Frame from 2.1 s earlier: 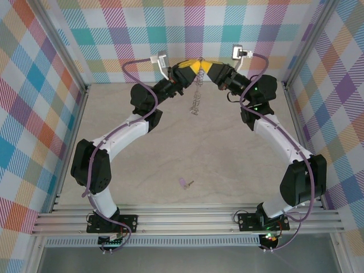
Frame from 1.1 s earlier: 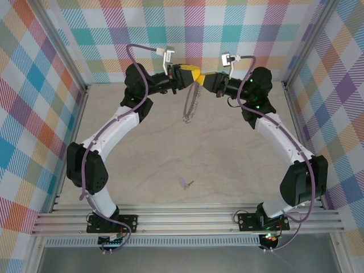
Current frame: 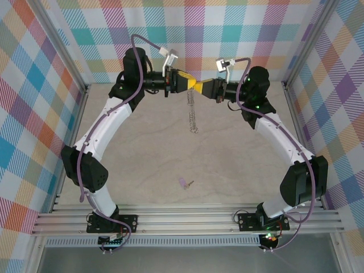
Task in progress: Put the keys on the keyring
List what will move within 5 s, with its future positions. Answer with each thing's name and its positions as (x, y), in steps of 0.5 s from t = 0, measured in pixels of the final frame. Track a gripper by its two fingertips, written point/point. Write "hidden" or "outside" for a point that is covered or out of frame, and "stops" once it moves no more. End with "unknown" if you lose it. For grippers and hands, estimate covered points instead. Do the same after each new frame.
large metal key organizer ring: (192, 106) (193, 104) (195, 102) (198, 100) (197, 100) (199, 100) (204, 102) (208, 106) (204, 103) (203, 99) (205, 98)
robot's left gripper: (195, 81)/(195, 81) (194, 82)/(194, 82) (196, 76)/(196, 76) (196, 77)/(197, 78) (197, 78)/(198, 79) (198, 75)/(199, 76) (204, 76)/(204, 77) (208, 82)/(208, 82) (204, 78)/(204, 78) (203, 76)/(203, 76) (203, 75)/(203, 75)
robot's right gripper: (196, 85)/(196, 85) (196, 86)/(196, 86) (198, 80)/(199, 80) (206, 73)/(206, 73) (206, 74)/(206, 74) (206, 74)/(206, 74) (206, 74)/(206, 74) (209, 72)/(209, 72) (219, 74)/(221, 74) (218, 74)/(218, 74) (210, 78)/(210, 78)

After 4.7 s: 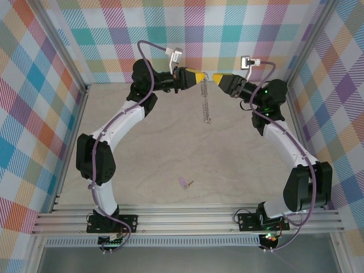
robot's left gripper: (203, 75)/(203, 75) (203, 75)/(203, 75) (203, 75)/(203, 75) (204, 76)/(204, 76) (204, 74)/(204, 75) (193, 73)/(193, 75) (201, 78)/(200, 79) (207, 78)/(206, 79) (208, 80)/(208, 81) (207, 82)/(208, 83) (208, 83)/(208, 84)
robot's right gripper: (214, 76)/(214, 75) (209, 78)/(209, 78) (208, 78)/(208, 78) (207, 78)/(207, 78) (206, 78)/(206, 78) (208, 79)/(208, 79) (208, 81)/(208, 81) stops

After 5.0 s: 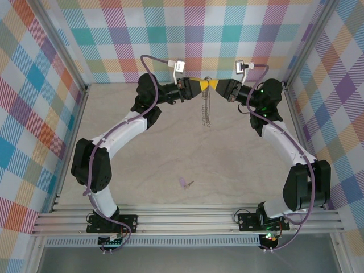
large metal key organizer ring: (206, 102) (209, 101) (212, 104) (210, 104) (206, 100) (203, 95) (200, 90) (202, 93) (206, 101) (209, 108) (210, 109)
robot's left gripper: (208, 83)/(208, 84) (210, 82)/(210, 83) (211, 82)/(211, 83) (212, 87)/(212, 87) (207, 79)/(207, 80) (204, 73)/(204, 73) (201, 64)/(201, 64) (205, 64)/(205, 64) (210, 75)/(210, 75) (211, 86)/(211, 86) (211, 89)/(211, 89)
robot's right gripper: (210, 82)/(210, 82) (211, 81)/(211, 81) (213, 81)/(213, 81) (238, 79)/(240, 80) (234, 90)/(236, 93) (233, 94)/(235, 97) (233, 96)/(235, 99) (232, 97)/(234, 100) (232, 97)/(233, 100) (237, 87)/(238, 86) (228, 88)/(228, 85)

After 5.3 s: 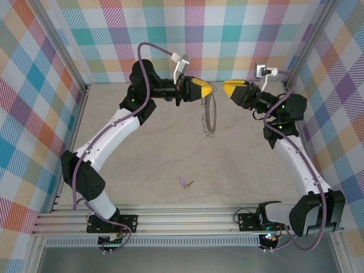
large metal key organizer ring: (210, 110) (210, 112) (210, 112) (210, 112) (212, 112) (212, 112) (210, 110) (211, 107) (214, 105) stops
robot's right gripper: (225, 86)/(224, 83) (218, 87)/(218, 84) (217, 87)/(217, 85) (217, 90)/(217, 87) (217, 91)/(216, 89) (215, 91)/(215, 91) (216, 88)/(216, 88) (217, 85)/(217, 85) (219, 84)/(219, 84) stops

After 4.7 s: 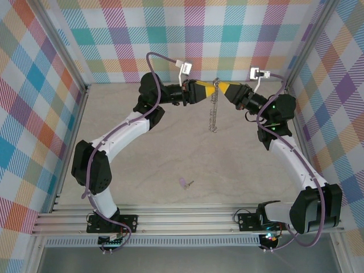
large metal key organizer ring: (215, 105) (216, 104) (217, 102) (219, 107) (218, 113) (217, 116) stops
robot's left gripper: (215, 88)/(215, 90) (216, 86)/(216, 87) (218, 86)/(218, 87) (220, 86)/(220, 86) (219, 95)/(219, 95) (216, 97)/(216, 97) stops
robot's right gripper: (220, 84)/(220, 84) (220, 85)/(220, 85) (221, 86)/(221, 86) (224, 85)/(224, 84) (233, 87)/(234, 84) (229, 94)/(229, 92) (229, 95)/(229, 93) (227, 99)/(227, 97) (225, 99)/(225, 97) stops

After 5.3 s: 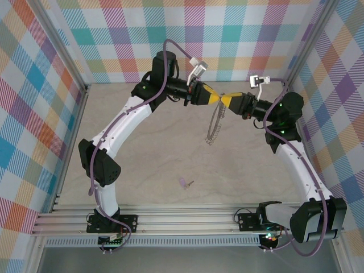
large metal key organizer ring: (217, 118) (216, 117) (215, 115) (216, 111) (214, 113) (211, 114) (210, 113) (212, 110) (211, 112) stops
robot's left gripper: (218, 98)/(218, 98) (218, 98)/(218, 98) (215, 94)/(216, 96) (207, 81)/(208, 83) (203, 79)/(205, 79) (210, 89)/(210, 91) (211, 92)/(212, 93) (212, 91)/(213, 93) (214, 91)/(214, 92) (214, 93)/(214, 93) (213, 95)/(213, 95)
robot's right gripper: (222, 99)/(222, 98) (222, 98)/(222, 98) (223, 93)/(223, 93) (224, 89)/(224, 89) (219, 90)/(219, 90) (217, 91)/(217, 91) (217, 91)/(217, 91) stops

